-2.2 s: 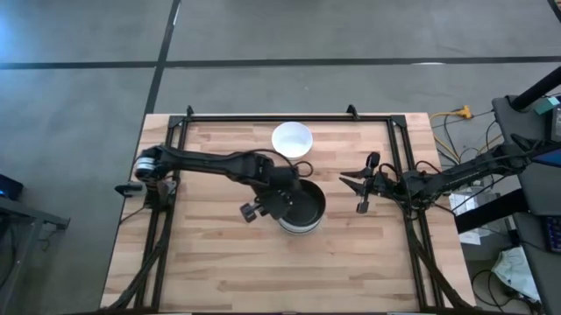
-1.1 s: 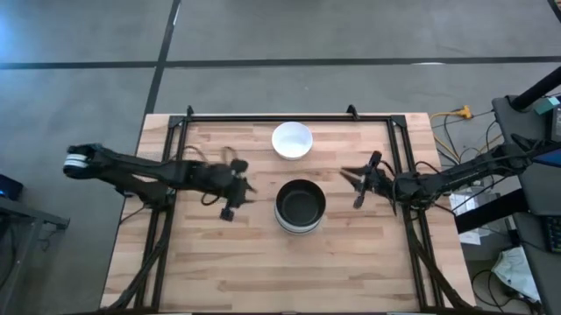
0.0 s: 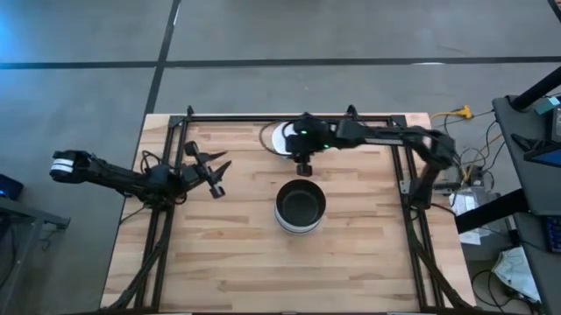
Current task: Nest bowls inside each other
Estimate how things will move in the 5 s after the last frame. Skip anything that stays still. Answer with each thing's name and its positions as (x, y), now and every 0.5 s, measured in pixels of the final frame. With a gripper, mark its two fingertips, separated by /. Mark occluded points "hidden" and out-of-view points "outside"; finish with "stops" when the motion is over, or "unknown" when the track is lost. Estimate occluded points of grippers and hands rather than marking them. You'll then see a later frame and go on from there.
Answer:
white bowl: (292, 140) hidden hidden hidden (319, 126) (331, 145) (316, 170) (305, 188) (298, 200) stops
robot's left gripper: (227, 152)/(231, 159) (216, 147)/(221, 154) (217, 148)/(222, 155) (217, 148)/(222, 155) (219, 150)/(224, 156) (221, 150)/(225, 157) stops
robot's right gripper: (287, 157)/(287, 151) (285, 156)/(286, 147) (294, 154)/(294, 151) (295, 152)/(295, 152) (311, 146)/(311, 146) (335, 168)/(335, 168) (328, 197)/(328, 197) (317, 217)/(317, 217) (315, 222)/(315, 222) stops

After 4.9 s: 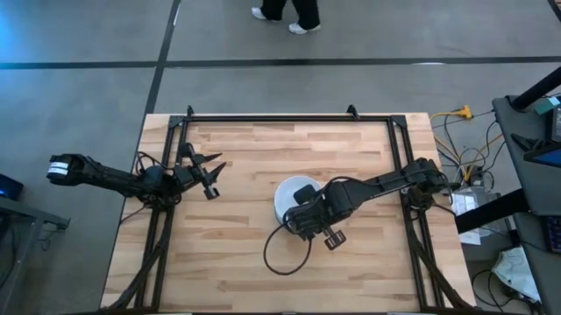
robot's left gripper: (221, 154)/(225, 161) (221, 154)/(225, 162) (221, 154)/(225, 162) (222, 156)/(225, 163) (222, 159)/(226, 166) (238, 172)/(238, 176) (205, 163)/(205, 163) (219, 173)/(219, 173) (222, 176)/(222, 176) (225, 179)/(225, 179) (227, 180)/(227, 180)
robot's right gripper: (312, 222)/(312, 222) (313, 222)/(313, 222) (311, 222)/(310, 219) (318, 219)/(315, 213) (336, 210)/(335, 204) (337, 175)/(337, 174) (390, 152)/(390, 152) (364, 180)/(364, 180) (355, 181)/(355, 181) (350, 188)/(350, 188) (350, 189)/(350, 189)

